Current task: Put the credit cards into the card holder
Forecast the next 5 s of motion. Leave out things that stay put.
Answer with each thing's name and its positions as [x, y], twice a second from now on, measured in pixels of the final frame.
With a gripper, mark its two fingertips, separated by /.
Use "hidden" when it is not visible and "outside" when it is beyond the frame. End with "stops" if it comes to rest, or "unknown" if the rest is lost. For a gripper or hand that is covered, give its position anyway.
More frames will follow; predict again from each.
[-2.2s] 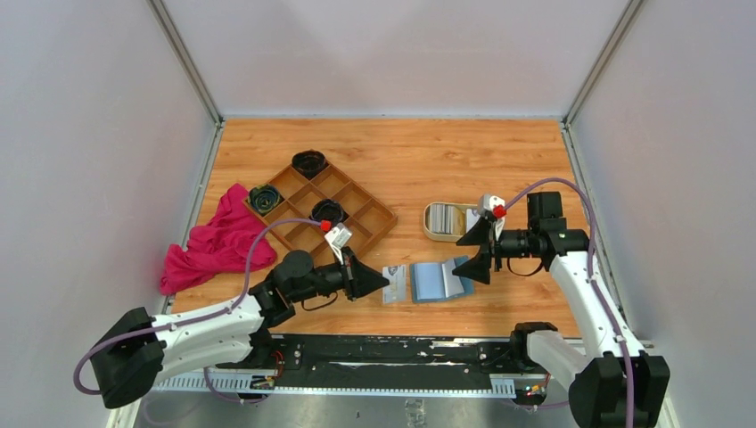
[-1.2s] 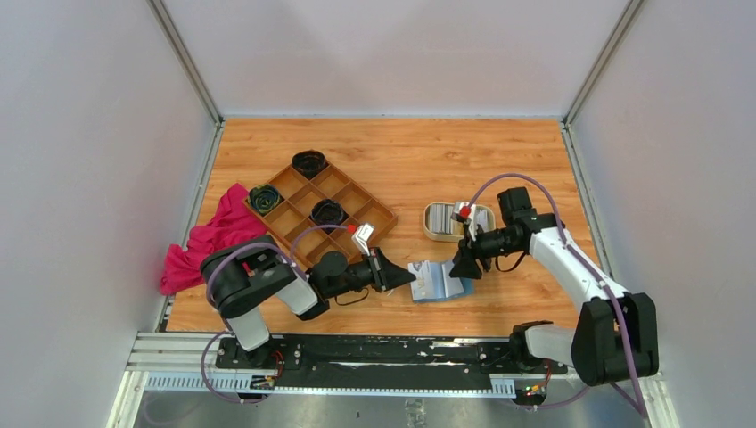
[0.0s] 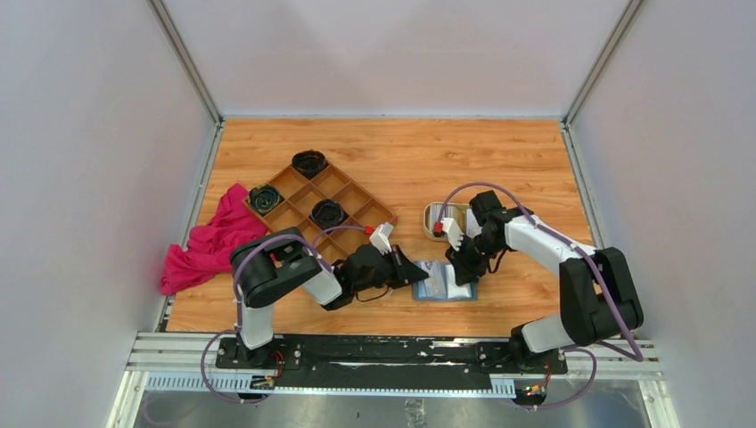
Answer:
silver-white credit card: [432, 280] [434, 281] [436, 281] [437, 281] [438, 279] [440, 277] [443, 279] [444, 276] [452, 264] stops
robot's left gripper: [428, 274]/[428, 274] [429, 271]/[429, 271] [430, 275]/[430, 275] [433, 275]/[433, 275] [427, 272]/[427, 272] [435, 271]/[435, 271] [440, 275]/[440, 275] [438, 271]/[438, 271] [407, 259]/[420, 269] [405, 283]/[423, 289] [401, 278]/[420, 283]
robot's right gripper: [457, 283]/[458, 279] [456, 284]/[458, 279] [457, 286]/[459, 281] [457, 287]/[459, 283] [449, 278]/[454, 265] [446, 273]/[451, 260] [446, 270]/[446, 265] [446, 270]/[446, 270] [453, 263]/[453, 263] [464, 251]/[464, 251] [465, 257]/[465, 257]

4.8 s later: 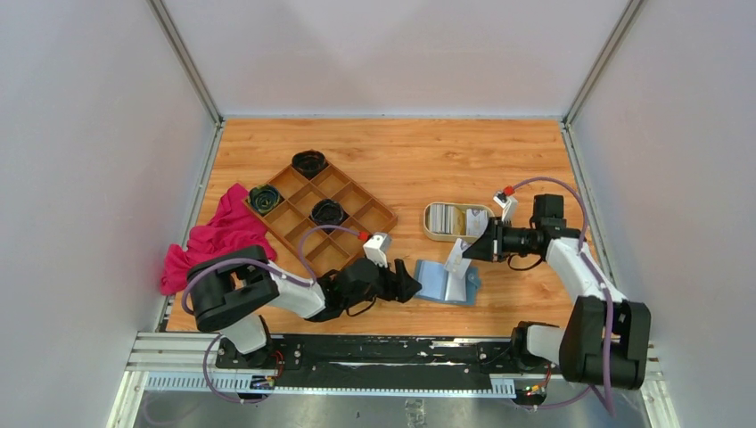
silver-white credit card: [457, 258] [455, 266] [458, 276] [456, 279] [452, 282] [445, 283] [441, 280] [439, 278] [436, 284] stops
robot's right gripper: [464, 254]/[464, 254] [461, 262]/[461, 262] [467, 272]/[467, 272] [464, 273]/[464, 273] [460, 275]/[460, 275] [450, 279]/[450, 279] [442, 270]/[442, 270] [443, 273]/[443, 273] [441, 279]/[441, 279] stops

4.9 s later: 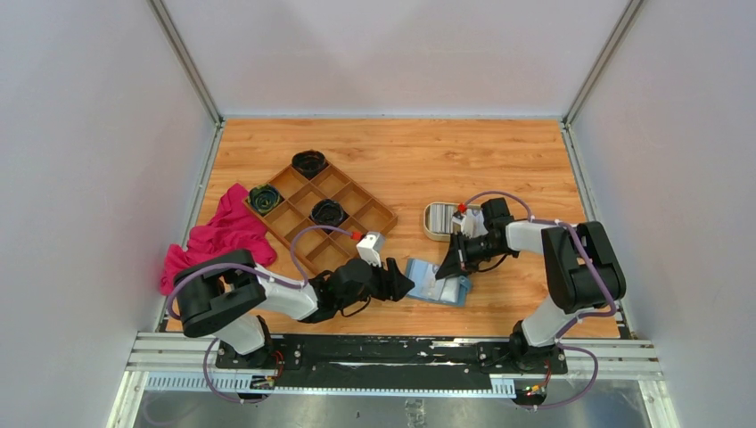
robot's right gripper: [436, 277]/[437, 277] [432, 277]/[433, 277] [426, 276]/[433, 277] [428, 276]/[440, 275] [422, 284]/[436, 281] [423, 283]/[440, 279] [419, 283]/[434, 281] [419, 282]/[435, 278] [422, 282]/[437, 273] [424, 283]/[440, 270] [429, 281]/[443, 263]

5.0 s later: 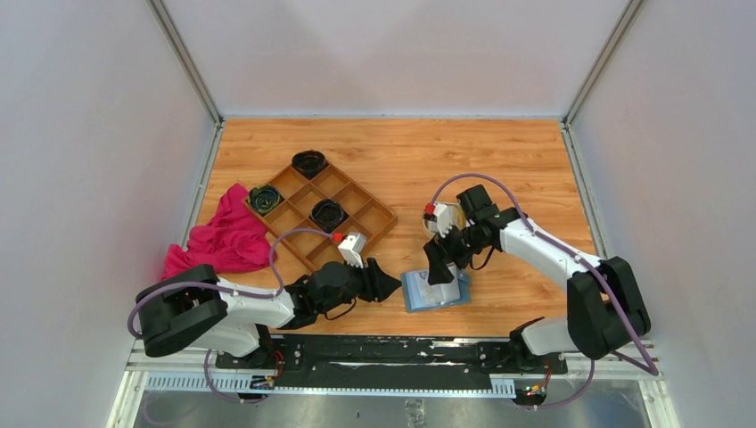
robot's left gripper: [390, 278]/[400, 281] [391, 282]/[401, 284] [391, 284]/[401, 286] [391, 286]/[401, 289] [390, 290]/[401, 293] [394, 293]/[404, 295] [402, 295]/[410, 297] [409, 296]/[416, 297] [406, 296]/[415, 298] [394, 291]/[404, 293] [383, 279]/[395, 285]
robot's right gripper: [429, 282]/[443, 263] [437, 281]/[445, 261] [443, 283]/[447, 267] [446, 282]/[448, 271] [447, 283]/[449, 275] [448, 285]/[450, 279] [446, 290]/[446, 287] [438, 290]/[438, 287] [436, 291]/[436, 288] [439, 288]/[439, 284] [441, 285]/[442, 282]

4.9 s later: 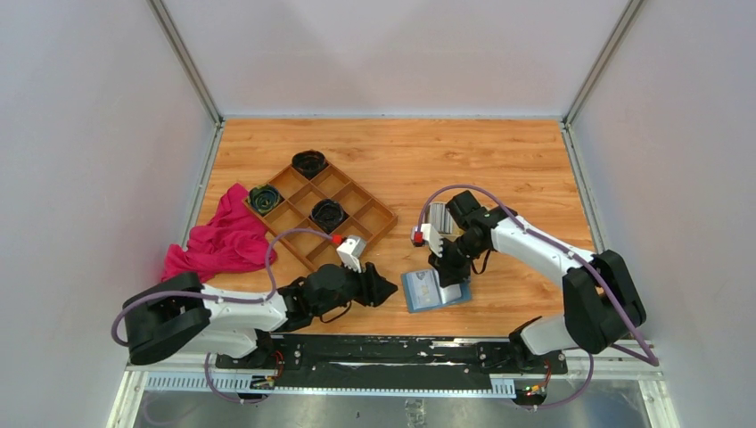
robot's left gripper: [385, 281]/[397, 286] [357, 268]/[380, 279] [351, 271]/[374, 281] [365, 277]/[386, 286] [375, 284]/[390, 290] [388, 289]/[396, 292] [401, 291]/[407, 293] [410, 296]/[414, 298] [400, 293]/[407, 296] [383, 269]/[399, 277] [361, 269]/[382, 275]

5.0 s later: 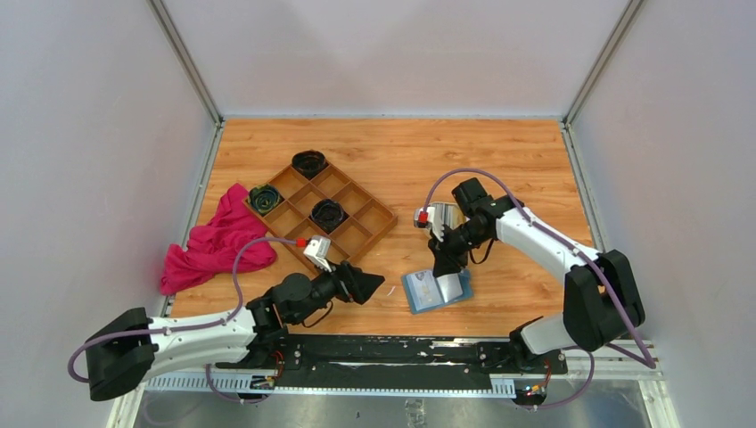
robot's left gripper: [362, 269]/[383, 275] [364, 275]/[385, 280] [381, 278]/[399, 282] [389, 282]/[404, 284] [401, 287]/[411, 287] [405, 288]/[414, 288] [410, 289]/[418, 288] [415, 289]/[423, 288] stops

